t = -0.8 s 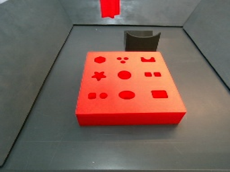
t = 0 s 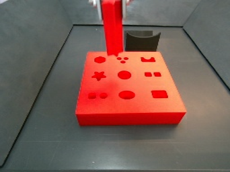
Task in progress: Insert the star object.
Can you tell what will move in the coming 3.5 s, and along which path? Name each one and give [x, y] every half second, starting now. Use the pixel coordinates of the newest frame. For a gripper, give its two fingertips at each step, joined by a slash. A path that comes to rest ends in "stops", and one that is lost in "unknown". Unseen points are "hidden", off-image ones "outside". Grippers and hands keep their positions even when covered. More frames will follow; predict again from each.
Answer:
red star peg: [113, 27] [104, 35] [97, 44] [98, 52] [98, 56] [98, 59] [98, 62] [103, 68]
robot gripper: [101, 20]/[124, 19] [92, 29]/[113, 30] [86, 38]/[105, 41] [88, 46]/[105, 49] [89, 50]/[105, 54] [89, 53]/[105, 57] [89, 57]/[106, 61] [95, 65]/[111, 70]

